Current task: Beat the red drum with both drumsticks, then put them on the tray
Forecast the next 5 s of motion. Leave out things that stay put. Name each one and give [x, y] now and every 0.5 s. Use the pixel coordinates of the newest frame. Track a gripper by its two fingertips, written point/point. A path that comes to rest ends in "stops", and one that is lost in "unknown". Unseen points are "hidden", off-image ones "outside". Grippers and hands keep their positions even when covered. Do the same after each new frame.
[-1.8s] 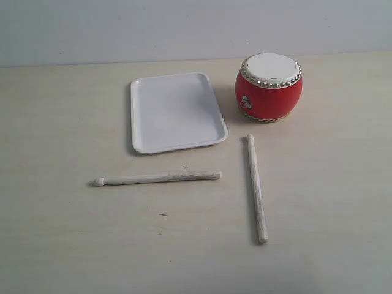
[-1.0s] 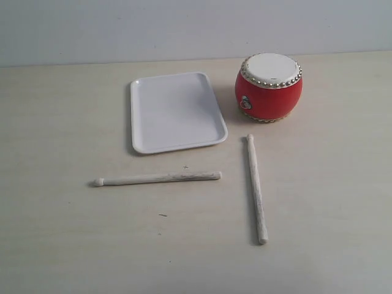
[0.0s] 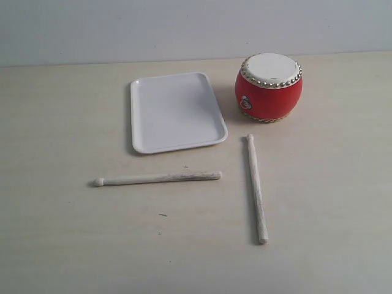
robot's right gripper: outside outside outside outside outside outside [289, 210]/[289, 210] [231, 128]/[234, 126] [219, 150]/[223, 145] [260, 175]/[268, 173] [244, 181]/[268, 179]

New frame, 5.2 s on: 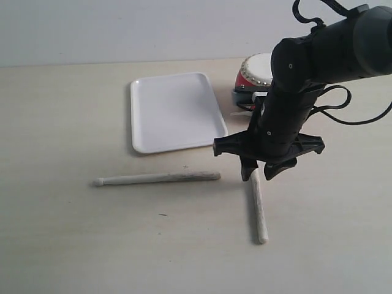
white wooden drumstick: [257, 189] [257, 189] [257, 189] [254, 160] [229, 99] [178, 100] [155, 112] [147, 118] [127, 124] [98, 132] [92, 134]
robot's left gripper: outside outside outside outside outside outside outside [93, 165]/[93, 165] [113, 171]/[119, 141] [112, 167]/[118, 152] [113, 172]/[117, 161]
robot's right gripper: [243, 177]/[267, 177] [244, 188]/[267, 187] [251, 187]/[261, 187] [248, 160]/[258, 160] [221, 104]/[231, 104] [164, 103]/[173, 103] [144, 115]/[153, 116] [145, 133]/[153, 133] [102, 123]/[111, 126] [83, 133]/[93, 137] [83, 133]/[93, 137]

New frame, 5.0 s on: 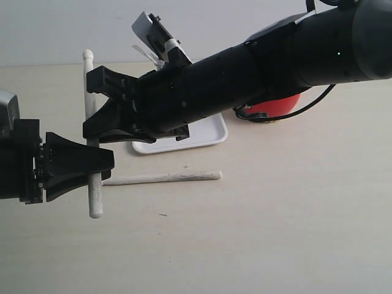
white wooden drumstick: [92, 134] [77, 134] hidden hidden hidden hidden hidden hidden hidden [38, 114] [129, 101]
scuffed white wooden drumstick: [158, 178] [158, 178] [158, 178] [158, 178] [158, 178] [158, 178] [159, 179] [161, 177] [190, 117] [246, 48] [296, 78]
robot's left gripper: [113, 172]/[117, 161] [107, 167]/[110, 161] [42, 194]/[49, 191] outside outside outside outside outside outside [18, 158]/[27, 158] [147, 124]/[155, 127]
robot's right gripper: [83, 133]/[93, 137] [80, 113]/[112, 128] [154, 114]/[184, 112] [194, 183]/[198, 152] [176, 186]/[178, 159] [181, 195]/[182, 173] [180, 194]/[181, 174] [184, 189]/[185, 179] [184, 139]/[189, 131] [268, 55]/[276, 52] [321, 110]/[329, 110]

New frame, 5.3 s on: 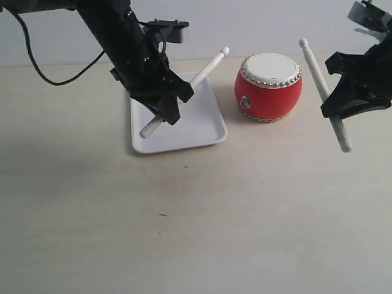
white wooden drumstick: [184, 92] [210, 90] [223, 67] [219, 126] [224, 122] [232, 103] [241, 77] [235, 115] [238, 124] [229, 98] [216, 64]
scuffed white wooden drumstick: [325, 96] [306, 106] [297, 106] [290, 78] [291, 71] [287, 90] [281, 123] [295, 68] [302, 61] [298, 54] [290, 46]
robot's left gripper: [172, 119]/[179, 121] [197, 122]/[204, 126] [207, 95]/[214, 98] [208, 154]/[215, 157] [216, 109]/[223, 112] [223, 130]/[231, 132] [231, 119]/[239, 122] [232, 123]/[240, 124] [234, 157]/[242, 158] [234, 110]/[243, 111] [225, 65]/[234, 67]
robot's right gripper: [322, 113]/[331, 116] [301, 128]/[308, 133] [292, 120]/[299, 125] [280, 98]/[288, 103] [269, 138]/[276, 143] [274, 113]/[281, 117] [269, 143]/[277, 147] [265, 115]/[272, 120] [287, 92]/[294, 95] [255, 119]/[261, 124] [254, 102]/[260, 107]

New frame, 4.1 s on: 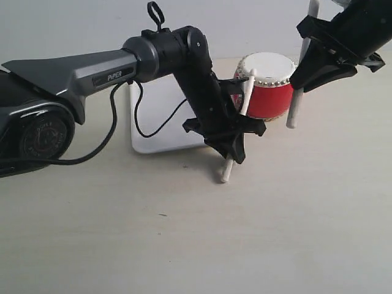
white wooden drumstick: [239, 126] [226, 92] [213, 58] [158, 66] [70, 101] [47, 132] stops
scuffed white wooden drumstick: [304, 60] [296, 52] [288, 45] [269, 56] [221, 52] [215, 76] [208, 76] [197, 73] [188, 75] [188, 98] [192, 106]
robot's left gripper: [237, 160]/[244, 161] [236, 96]/[244, 97] [220, 68]/[230, 70] [152, 116]/[161, 118] [76, 159]/[86, 162] [54, 190]/[64, 194] stops
robot's right gripper: [291, 86]/[299, 89] [247, 128]/[252, 133] [262, 85]/[269, 90] [255, 78]/[263, 81] [211, 76]/[219, 78] [208, 102]/[216, 103] [205, 109]/[213, 109] [197, 89]/[206, 89] [184, 102]/[193, 101] [187, 116]/[195, 115] [190, 117]/[198, 117]

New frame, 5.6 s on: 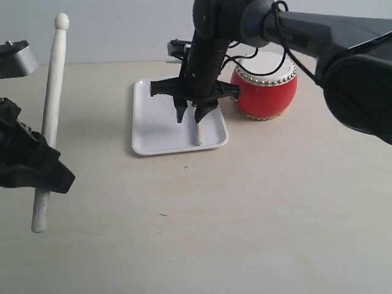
white wooden drumstick: [50, 123] [25, 66] [16, 71] [10, 76] [14, 88] [19, 99] [24, 97] [27, 95] [118, 45] [143, 91] [152, 98]
robot's left gripper: [61, 184]/[71, 187] [68, 117]/[72, 112] [44, 95]/[47, 87] [45, 112]/[49, 103] [48, 122]/[52, 113] [49, 123]/[53, 113] [51, 120]/[55, 110] [47, 125]/[57, 102] [40, 131]/[52, 110] [21, 97]/[21, 97] outside
robot's right gripper: [180, 121]/[199, 121] [112, 44]/[134, 49] [89, 102]/[113, 104] [42, 135]/[70, 129] [21, 138]/[64, 126] [18, 156]/[59, 136] [27, 152]/[47, 145] [31, 150]/[43, 147] [124, 98]/[133, 98] [134, 127]/[143, 129] [136, 129]/[143, 133]

